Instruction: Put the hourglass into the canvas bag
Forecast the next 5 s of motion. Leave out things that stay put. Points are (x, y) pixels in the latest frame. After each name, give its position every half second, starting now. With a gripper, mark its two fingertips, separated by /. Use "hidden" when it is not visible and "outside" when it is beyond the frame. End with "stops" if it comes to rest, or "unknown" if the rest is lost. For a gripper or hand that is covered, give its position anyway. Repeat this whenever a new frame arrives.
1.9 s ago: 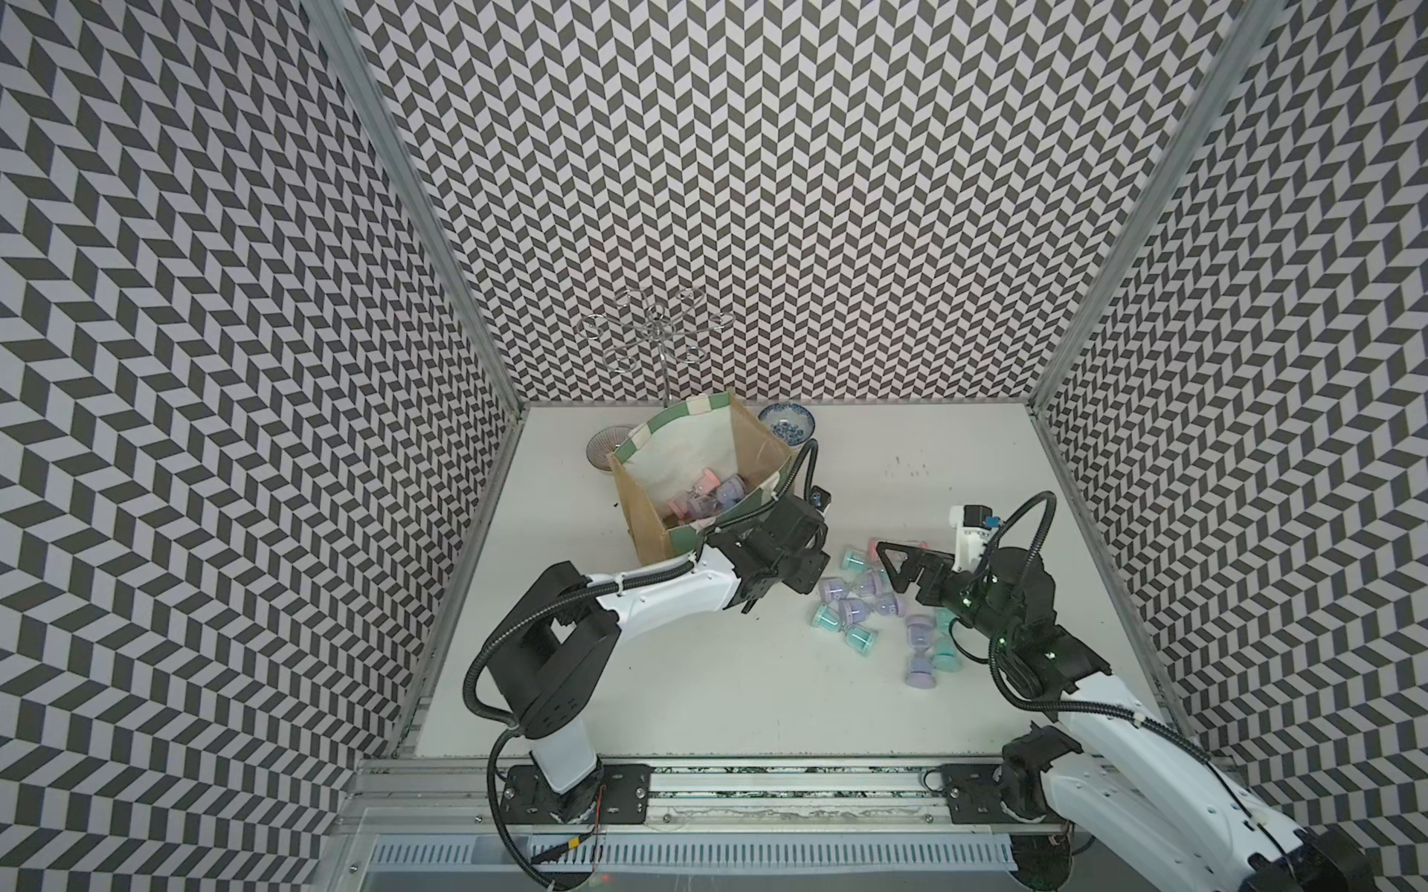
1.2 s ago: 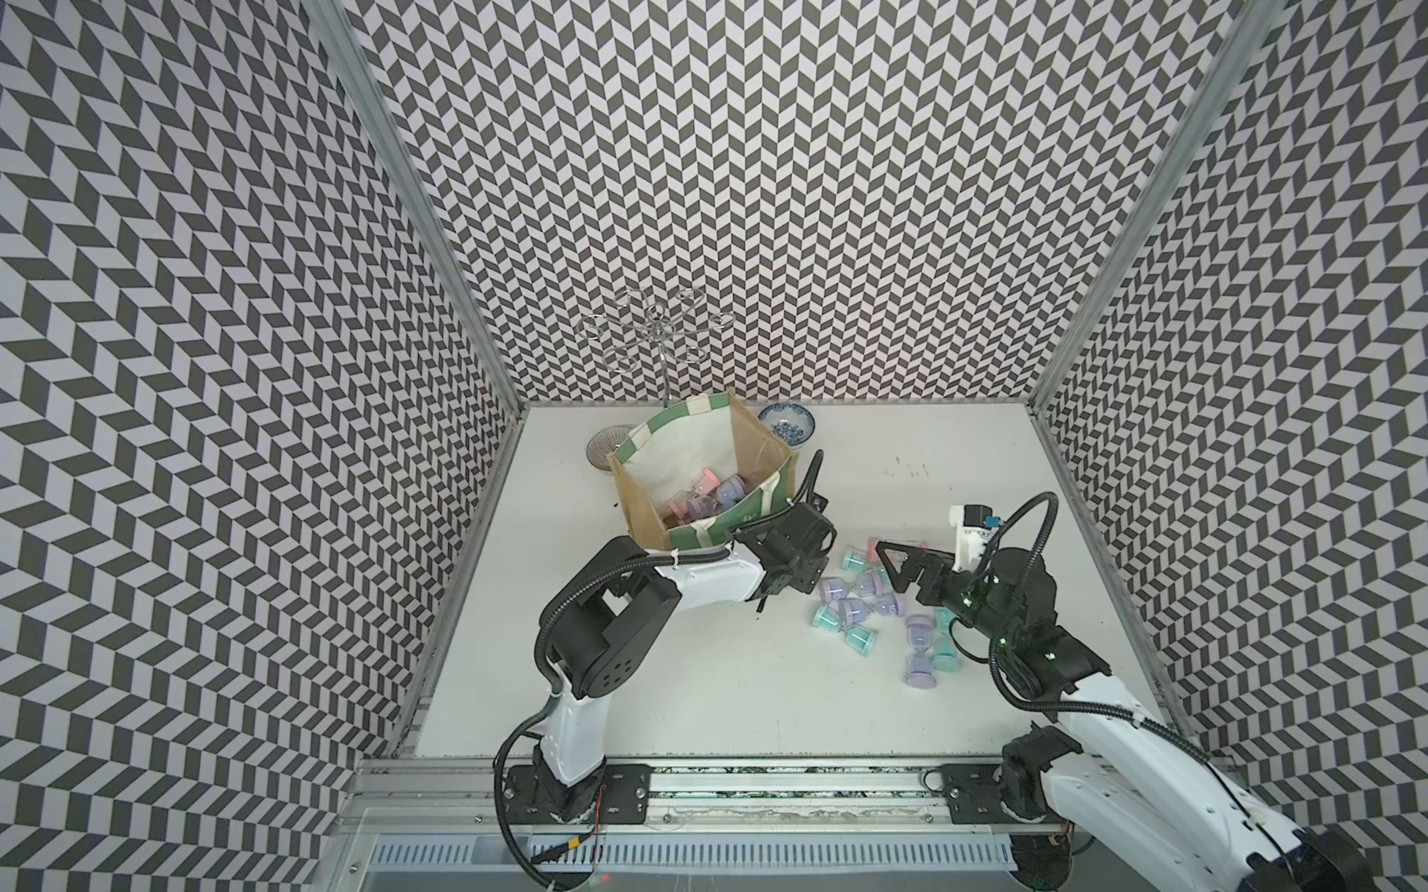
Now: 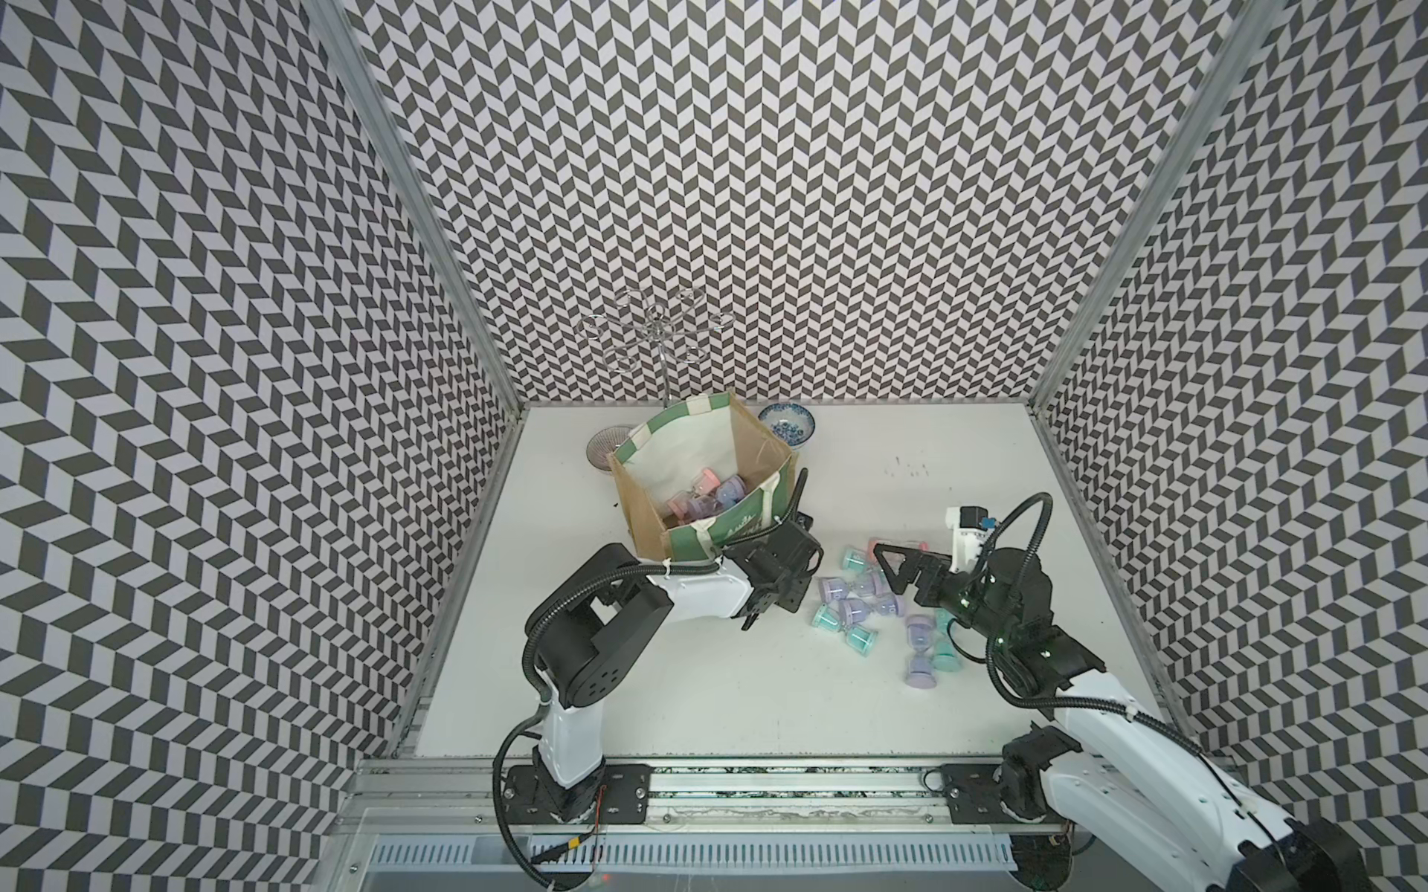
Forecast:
pink hourglass: hidden hidden (817, 551) (838, 539) (843, 532) (855, 550) (807, 471) hidden hidden hidden hidden
robot's left gripper: (777, 572)/(798, 582) (781, 572)/(801, 582) (794, 565)/(814, 576) (811, 548)/(832, 560) (819, 544)/(840, 558) (834, 565)/(854, 583) (793, 494)/(817, 506) (714, 452)/(738, 455) (690, 459)/(712, 460) (688, 491)/(709, 492) (686, 490)/(714, 492)
robot's right gripper: (876, 547)/(913, 553) (876, 547)/(913, 553) (874, 548)/(910, 553) (871, 544)/(905, 546) (871, 530)/(904, 529) (876, 516)/(911, 514) (868, 512)/(899, 508) (839, 511)/(868, 499) (817, 520)/(846, 502) stops

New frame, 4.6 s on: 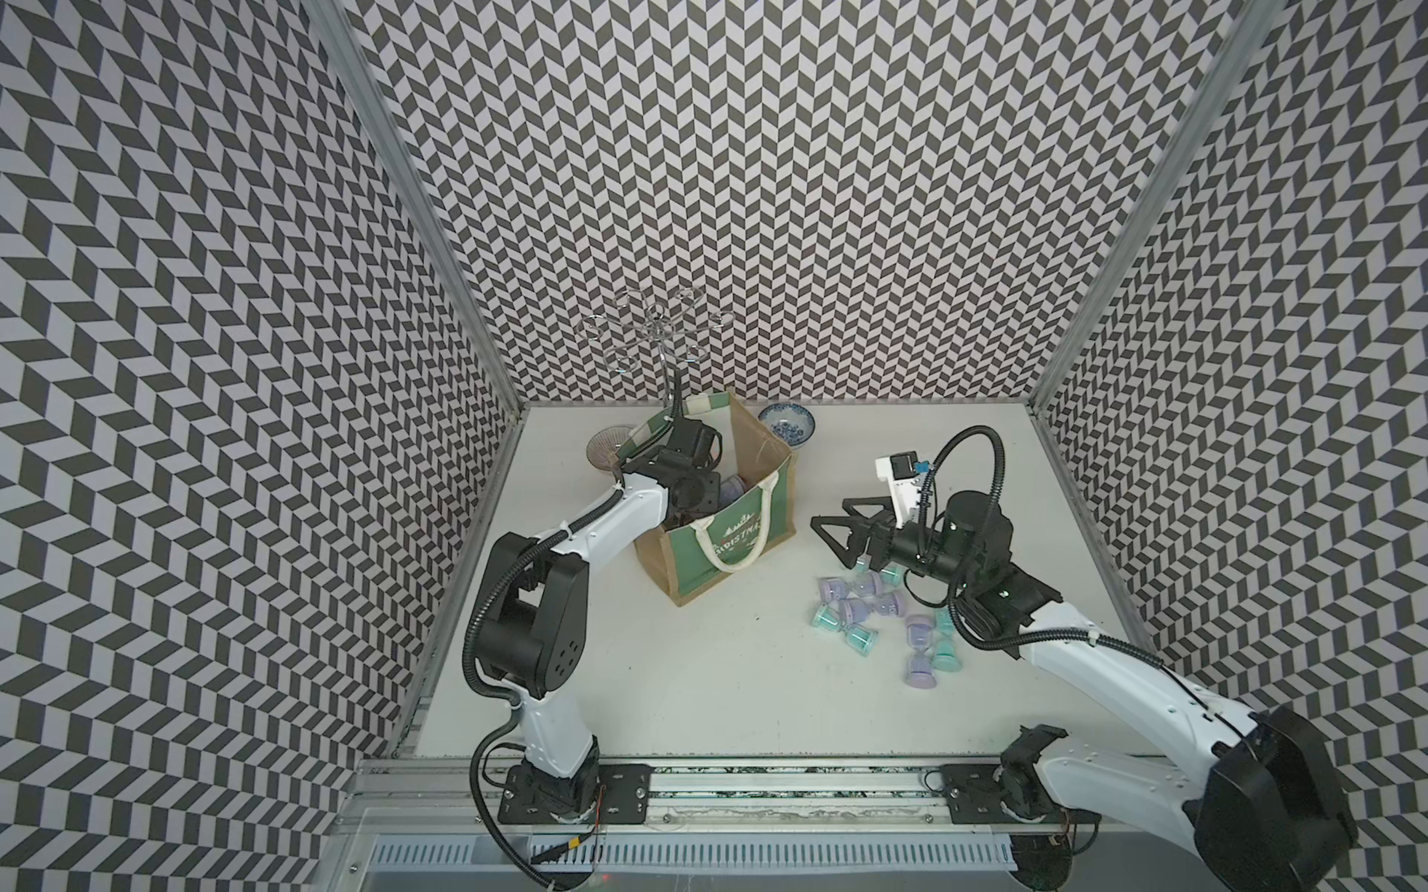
robot's left gripper: (688, 492)/(709, 493) (686, 489)/(715, 490) (692, 467)/(726, 466) (716, 445)/(755, 450) (788, 521)/(827, 540) (807, 584)/(848, 589) (804, 619)/(843, 612) (806, 627)/(843, 614) stops
robot's right gripper: (812, 521)/(841, 504) (814, 519)/(844, 502) (830, 515)/(863, 499) (851, 524)/(891, 517) (866, 550)/(910, 547) (870, 579)/(914, 579) (872, 581)/(915, 581) (874, 575)/(916, 574) stops

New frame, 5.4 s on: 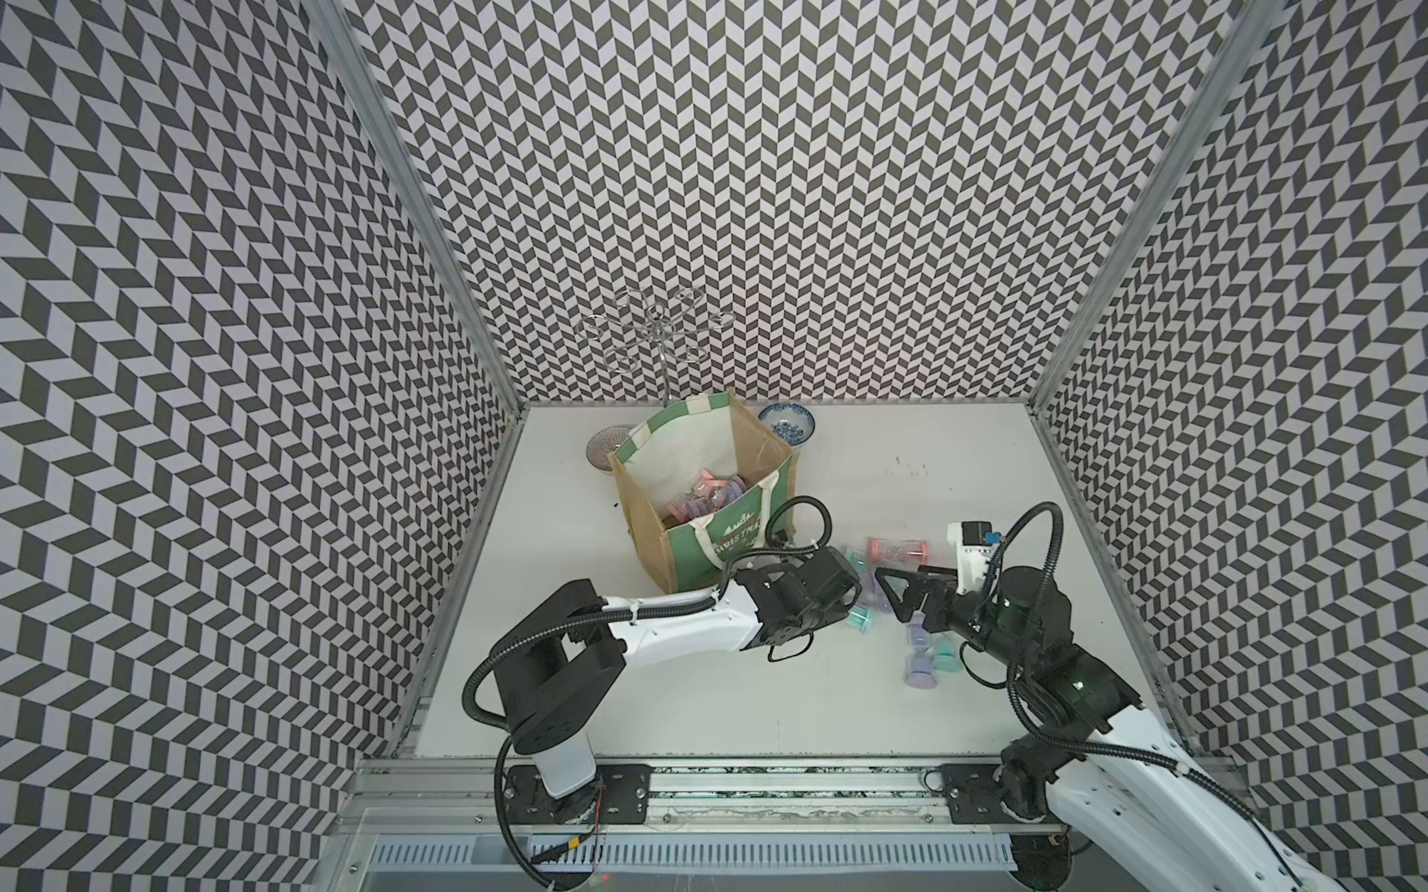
teal hourglass: (846, 611) (835, 575) (786, 495) (735, 451) (720, 467) (717, 482) hidden hidden hidden hidden hidden
robot's left gripper: (812, 609)/(837, 598) (797, 565)/(825, 558) (757, 484)/(786, 477) (700, 443)/(728, 434) (689, 457)/(713, 448) (683, 480)/(709, 471) (678, 479)/(713, 468) (670, 445)/(709, 432) (731, 444)/(778, 452) (804, 527)/(842, 557) (827, 575)/(856, 609)
robot's right gripper: (878, 571)/(918, 569) (870, 557)/(906, 548) (864, 540)/(896, 526) (849, 530)/(876, 515) (841, 528)/(868, 513) (842, 526)/(870, 511) (844, 524)/(875, 511) (854, 523)/(888, 513) (875, 528)/(917, 525) (902, 544)/(952, 551) (910, 561)/(961, 576)

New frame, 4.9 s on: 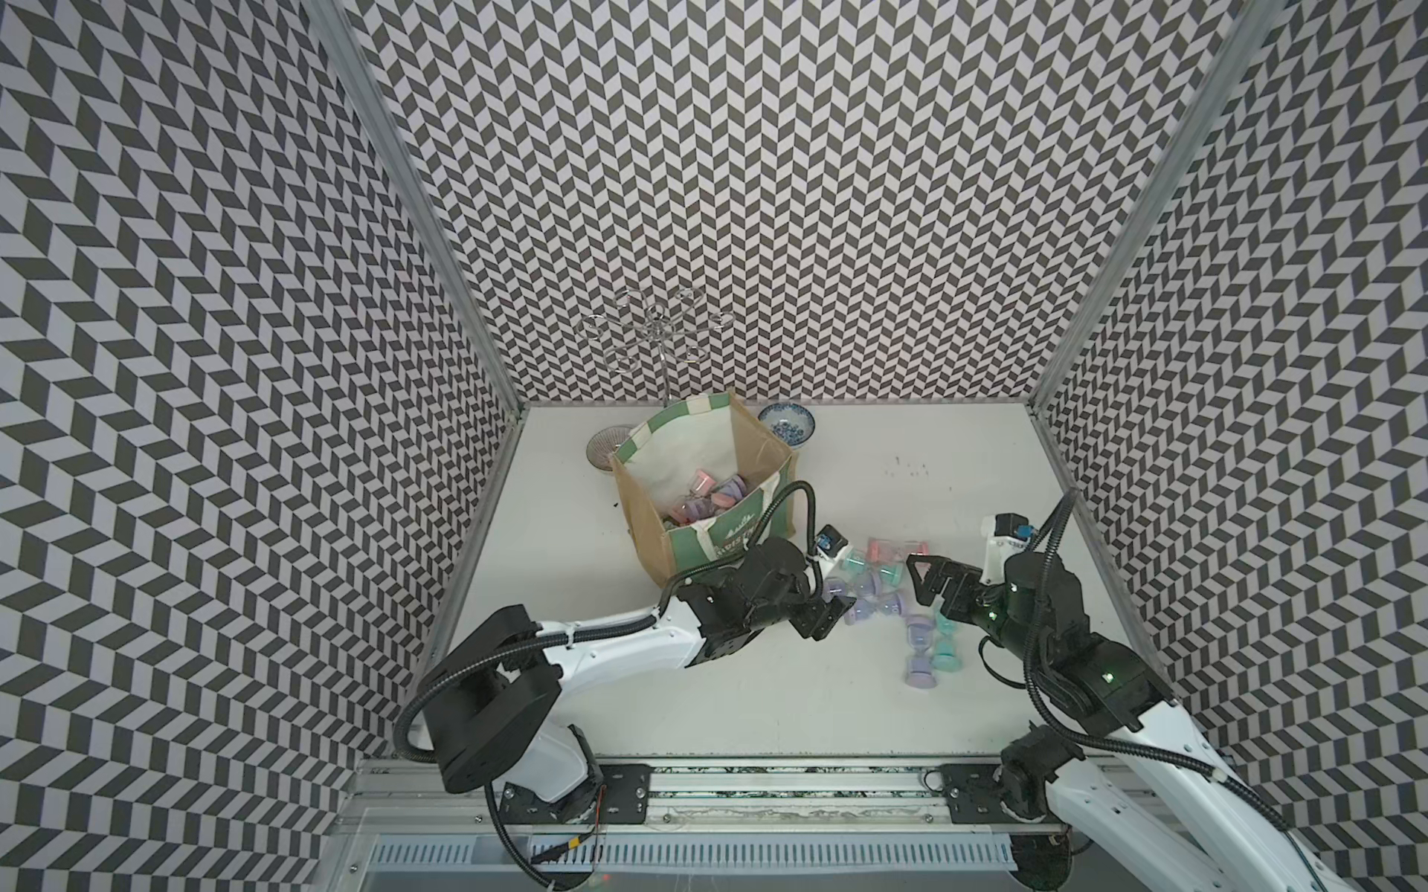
purple hourglass: (872, 607) (872, 607) (872, 607) (873, 608) (874, 611) (873, 611) (872, 591) (851, 565) (815, 506) (749, 454) (716, 457)
robot's left gripper: (824, 570)/(854, 603) (842, 591)/(866, 624) (862, 599)/(882, 629) (861, 609)/(879, 637) (862, 611)/(876, 632) (859, 610)/(873, 630) (855, 585)/(872, 604) (827, 562)/(848, 579) (793, 509)/(817, 522) (721, 457)/(746, 461) (696, 458)/(719, 458)
robot's right gripper: (911, 558)/(962, 573) (905, 574)/(954, 590) (903, 572)/(951, 589) (903, 572)/(951, 589) (904, 572)/(952, 588) (905, 571)/(953, 587) (909, 560)/(956, 575) (900, 546)/(942, 548) (875, 534)/(905, 520) (837, 535)/(862, 520) (825, 530)/(849, 512)

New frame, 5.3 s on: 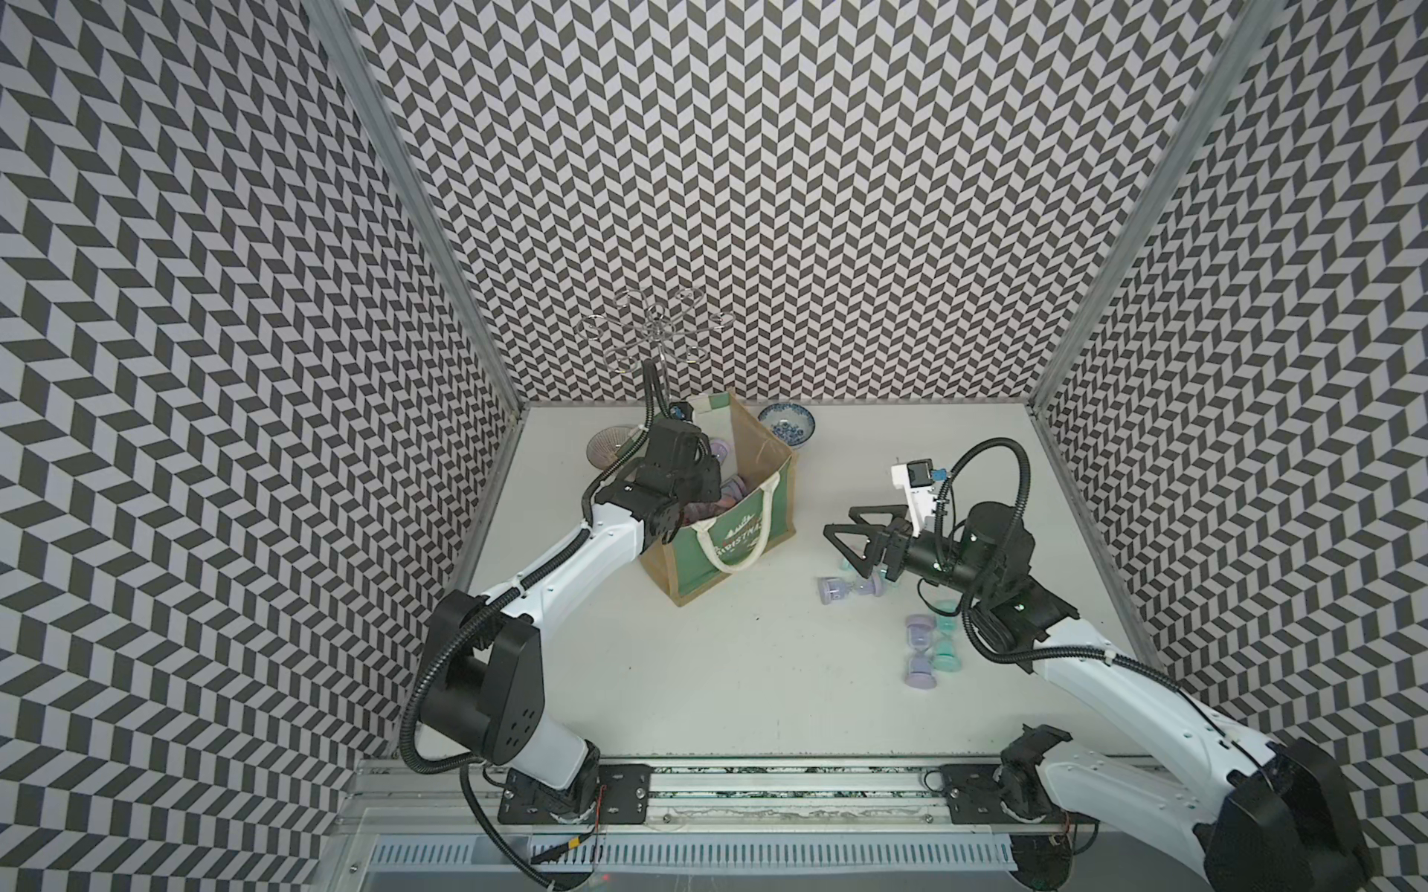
purple hourglass: (716, 466) (712, 484) (703, 493) hidden hidden (698, 495) stops
robot's left gripper: (694, 467)/(716, 467) (693, 474)/(719, 473) (688, 467)/(723, 465) (689, 454)/(728, 454) (757, 493)/(795, 512) (795, 545)/(828, 572) (811, 568)/(841, 596) (824, 575)/(851, 601) stops
robot's right gripper: (825, 529)/(849, 512) (826, 527)/(851, 511) (831, 522)/(856, 506) (843, 520)/(874, 508) (867, 529)/(904, 524) (872, 564)/(912, 564) (872, 585)/(912, 586) (874, 581)/(914, 584) stops

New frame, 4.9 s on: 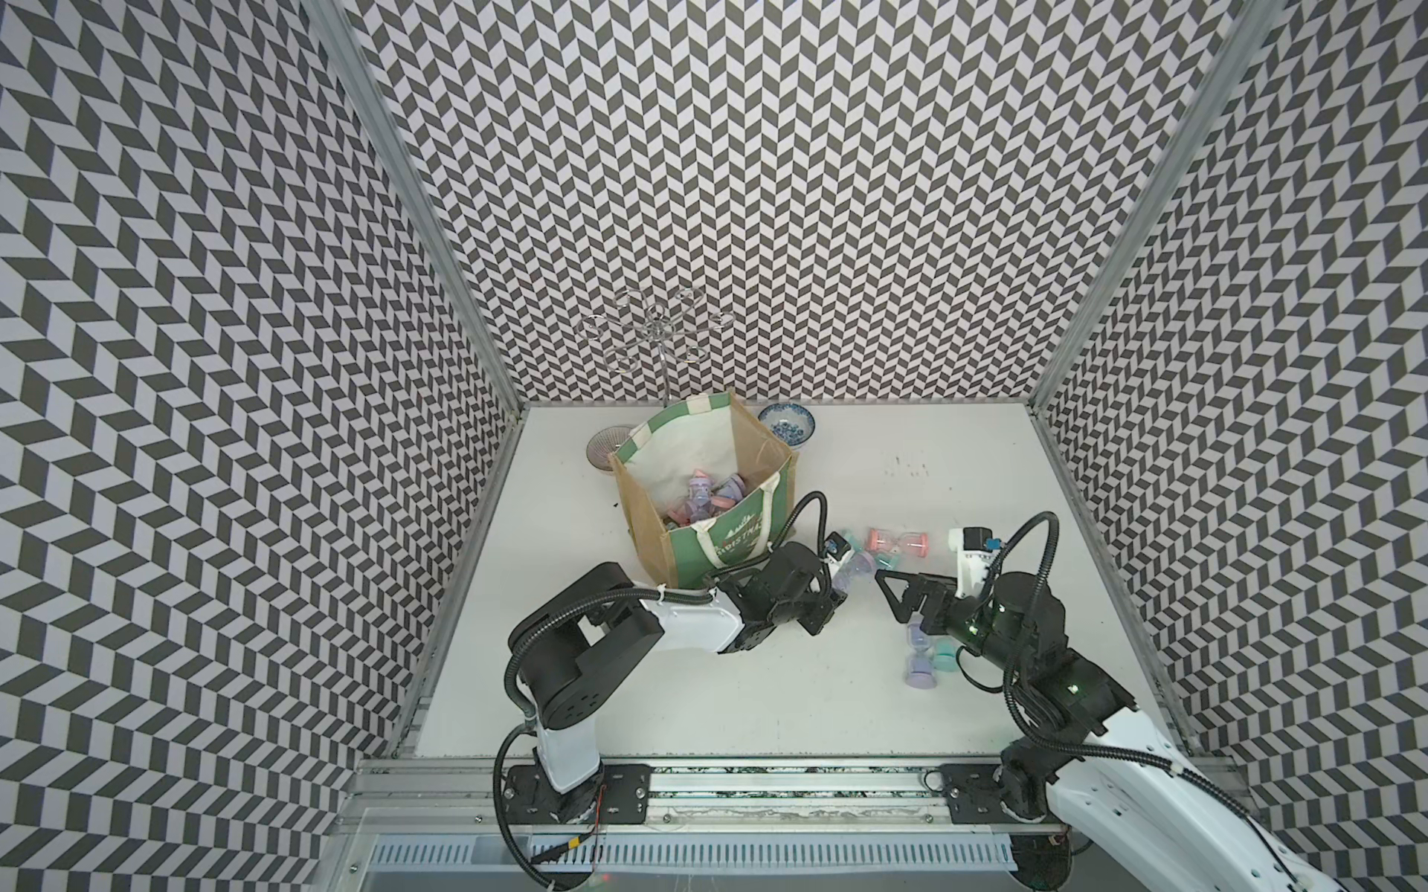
purple hourglass: (850, 573) (840, 551) (820, 521) (790, 482) (749, 445) (716, 443) (717, 465) (721, 484) (725, 493) (725, 493) hidden
robot's left gripper: (829, 583)/(844, 597) (822, 565)/(839, 580) (799, 541)/(818, 553) (772, 505)/(795, 514) (731, 466)/(754, 468) (703, 455)/(724, 455) (699, 475)/(718, 476) (696, 480)/(720, 480) (690, 469)/(724, 469) (692, 449)/(729, 450) (758, 459)/(794, 477)
robot's right gripper: (877, 573)/(917, 577) (879, 570)/(916, 567) (872, 570)/(901, 556) (863, 566)/(886, 545) (850, 548)/(870, 526) (843, 546)/(864, 525) (843, 543)/(863, 522) (847, 538)/(869, 518) (851, 533)/(875, 516) (862, 533)/(894, 525) (892, 544)/(933, 545)

